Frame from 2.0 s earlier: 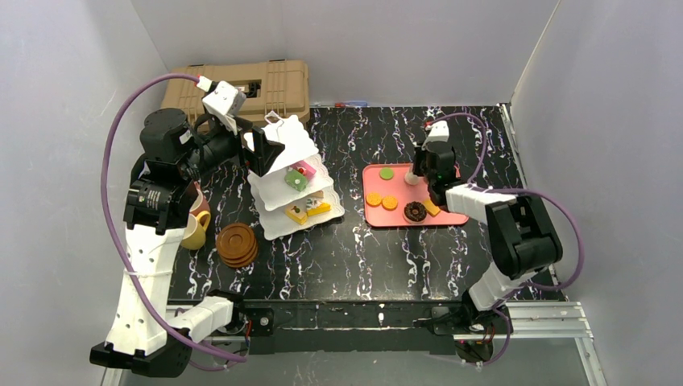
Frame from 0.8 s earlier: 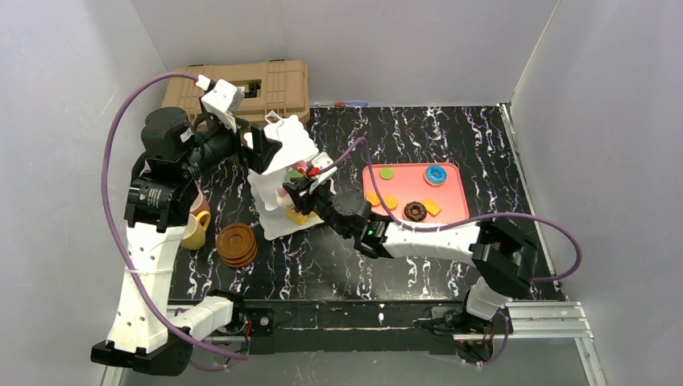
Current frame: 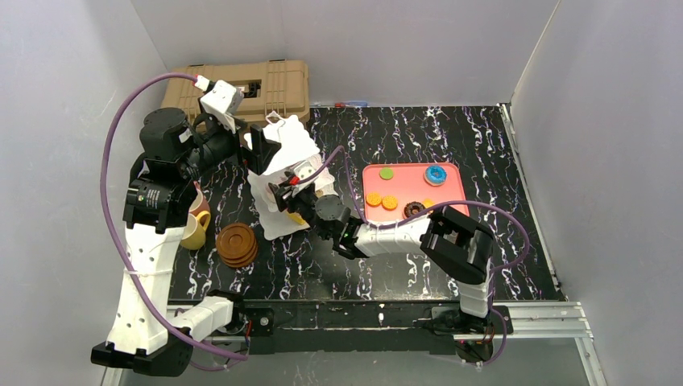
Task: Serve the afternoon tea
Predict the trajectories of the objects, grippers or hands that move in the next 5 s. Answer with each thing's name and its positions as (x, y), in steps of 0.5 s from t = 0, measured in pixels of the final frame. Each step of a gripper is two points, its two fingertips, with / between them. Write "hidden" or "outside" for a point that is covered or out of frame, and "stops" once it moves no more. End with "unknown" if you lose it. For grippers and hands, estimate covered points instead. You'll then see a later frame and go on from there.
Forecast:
pink serving tongs: (280, 190) (280, 217) (281, 251) (283, 267) (285, 275) (287, 274) (295, 267) (310, 245) (331, 210) (338, 196) (334, 197)
robot's left gripper: (248, 124)/(280, 143) (249, 124)/(281, 143) (249, 124)/(281, 143) (249, 125)/(281, 144) (251, 132)/(281, 155) (252, 136)/(281, 160) (256, 138)/(284, 165) (276, 157)/(290, 197) (303, 177)/(304, 213) (321, 192)/(318, 219) (320, 191)/(317, 223)
robot's right gripper: (269, 182)/(284, 172) (273, 177)/(286, 168) (284, 179)/(289, 175) (287, 235)/(294, 222) (286, 266)/(287, 251) (284, 272)/(282, 260) (289, 264)/(289, 264) (322, 219)/(322, 219) (344, 196)/(344, 196) (342, 185)/(342, 185) (338, 186)/(338, 186)

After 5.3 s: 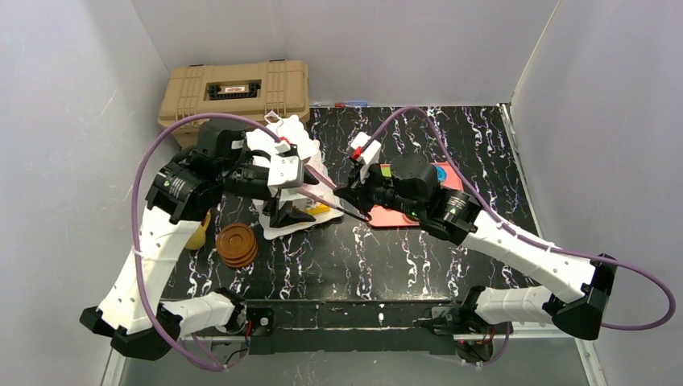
pink serving tongs: (332, 197) (333, 198) (334, 198) (336, 191) (336, 190) (335, 183) (323, 138) (325, 110) stops
robot's left gripper: (319, 184)/(317, 217) (317, 191)/(317, 210) (316, 200)/(315, 207) (315, 207)/(315, 209) (315, 200)/(315, 202) (318, 206)/(318, 209) (309, 151)/(309, 152) (306, 125)/(307, 126) stops
robot's right gripper: (334, 189)/(334, 189) (333, 190)/(333, 190) (331, 189)/(331, 189) (334, 180)/(334, 180) (342, 164)/(342, 164) (336, 173)/(355, 152) (392, 105)/(409, 94) (371, 115)/(374, 105) (327, 116)/(331, 104) (317, 114)/(326, 101) (313, 114)/(315, 98)

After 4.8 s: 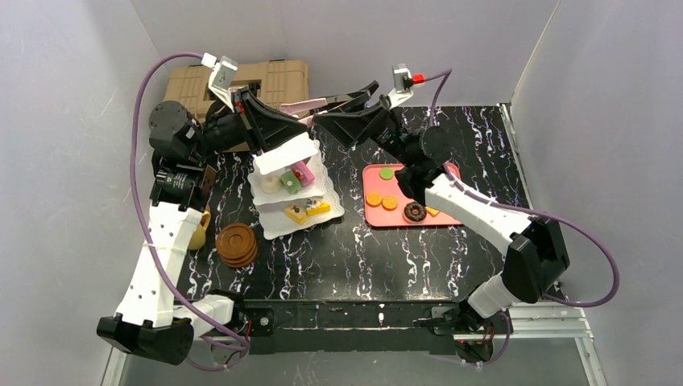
pink serving tongs: (324, 108) (323, 110) (329, 114) (348, 131) (390, 171) (418, 176) (431, 169) (435, 166) (434, 166) (433, 163) (432, 161)
robot's left gripper: (306, 123)/(306, 124) (305, 124)/(305, 125) (300, 115)/(307, 129) (279, 105)/(298, 123) (266, 116)/(292, 136) (265, 125)/(291, 145) (261, 128)/(288, 149) (260, 127)/(288, 148) (258, 126)/(286, 147) (255, 120)/(284, 142) (238, 86)/(263, 110)
robot's right gripper: (314, 114)/(317, 99) (309, 109)/(310, 98) (311, 111)/(313, 104) (344, 123)/(354, 118) (393, 173)/(407, 170) (412, 164)/(427, 163) (436, 150)/(454, 151) (435, 150)/(455, 152) (433, 153)/(452, 155) (435, 155)/(448, 156) (433, 148)/(447, 149)

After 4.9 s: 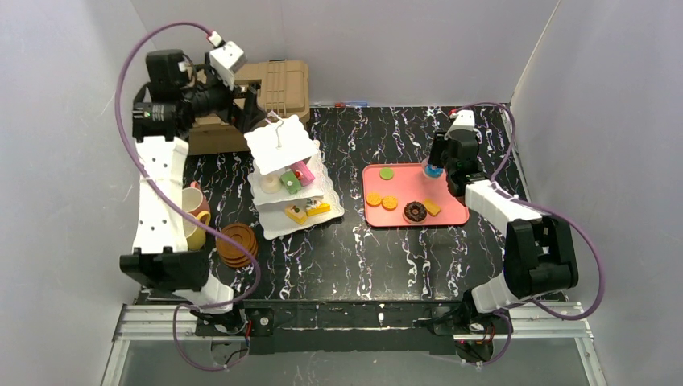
white three-tier cake stand: (292, 181) (292, 181) (292, 181) (294, 182) (309, 188) (305, 195) stops
pink serving tongs: (433, 161) (428, 158) (425, 155) (422, 154) (417, 154) (408, 155) (378, 172) (360, 202) (361, 199) stops
cream cupcake: (270, 183) (270, 183) (270, 184) (274, 185) (292, 193) (295, 203) stops
blue donut: (432, 170) (426, 169) (421, 165) (418, 165) (413, 165) (404, 166) (373, 184) (354, 210) (355, 207) stops
green swirl roll cake: (289, 181) (289, 181) (290, 182) (295, 185) (313, 187) stops
pink cake slice: (302, 173) (302, 173) (303, 173) (308, 176) (325, 178) (323, 183) (320, 177) stops
yellow cake wedge: (296, 214) (296, 214) (296, 214) (298, 215) (319, 220) (320, 223) (324, 219) stops
yellow layered cake slice: (317, 207) (317, 207) (317, 207) (320, 207) (340, 209) (335, 207) (334, 202) stops
robot's left gripper: (242, 90)/(267, 114) (258, 95)/(270, 118) (283, 120)/(284, 124) (290, 126)/(291, 127) (300, 123)/(300, 124) (300, 134)/(302, 135) (275, 122)/(306, 136) (269, 98)/(291, 131) (283, 117)/(292, 144) (286, 116)/(290, 147) (287, 123)/(286, 158)
robot's right gripper: (434, 149)/(447, 150) (427, 147)/(440, 148) (423, 143)/(436, 143) (420, 143)/(433, 143) (415, 143)/(428, 143) (407, 143)/(420, 143) (374, 164)/(386, 161) (355, 191)/(367, 187) (358, 188)/(370, 184) stops

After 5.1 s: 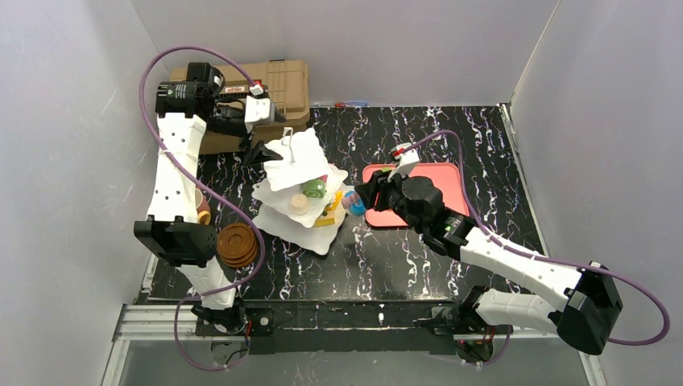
pink serving tongs: (360, 196) (359, 196) (359, 196) (359, 196) (358, 196) (357, 196) (359, 196) (367, 194) (372, 204) stops
cream cupcake: (299, 203) (299, 203) (299, 203) (299, 205) (297, 207) (306, 203) (314, 199) stops
blue donut: (354, 204) (354, 204) (353, 204) (353, 204) (352, 204) (352, 204) (353, 203) (362, 201) (368, 210) stops
green swirl roll cake: (314, 188) (314, 188) (314, 188) (314, 189) (311, 192) (315, 186) (320, 181) stops
robot's left gripper: (286, 122)/(284, 158) (294, 117)/(291, 153) (295, 121)/(288, 151) (296, 131)/(289, 151) (292, 132)/(288, 148) (293, 120)/(293, 134) (298, 123)/(300, 138) (297, 124)/(301, 142) (291, 111)/(304, 149) (291, 108)/(290, 146) (298, 120)/(297, 144)
robot's right gripper: (357, 186)/(369, 182) (355, 185)/(367, 181) (355, 186)/(367, 182) (354, 185)/(367, 181) (353, 186)/(366, 182) (353, 186)/(366, 182) (355, 185)/(368, 181) (366, 180)/(379, 176) (372, 191)/(385, 187) stops

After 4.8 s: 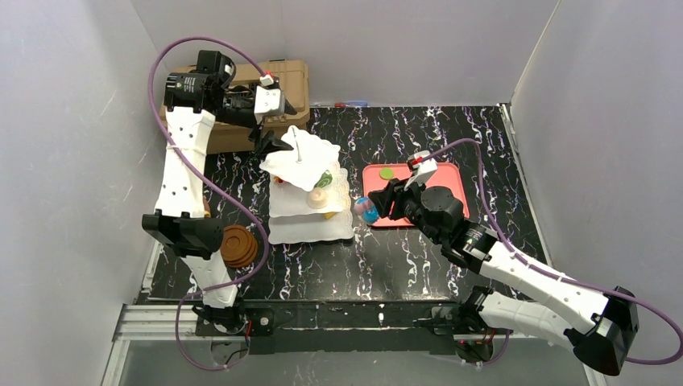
pink serving tongs: (370, 205) (370, 205) (370, 205) (370, 205) (370, 206) (371, 209) (365, 218) (357, 220) (349, 215) stops
blue donut: (366, 211) (366, 211) (366, 211) (366, 211) (366, 213) (366, 215) (359, 222) (350, 222) (341, 218) (338, 220) (336, 221)
robot's left gripper: (297, 115)/(295, 147) (301, 126)/(300, 143) (301, 129)/(301, 138) (301, 130)/(301, 131) (300, 125)/(301, 126) (294, 143)/(294, 145) (276, 117)/(297, 147) (264, 113)/(291, 142) stops
robot's right gripper: (371, 192)/(383, 188) (370, 192)/(383, 188) (370, 192)/(383, 188) (370, 193)/(383, 189) (371, 193)/(383, 190) (370, 197)/(382, 193) (361, 207)/(373, 204) (354, 203)/(366, 200) (348, 203)/(359, 201) (349, 205)/(365, 202) (349, 209)/(366, 206)

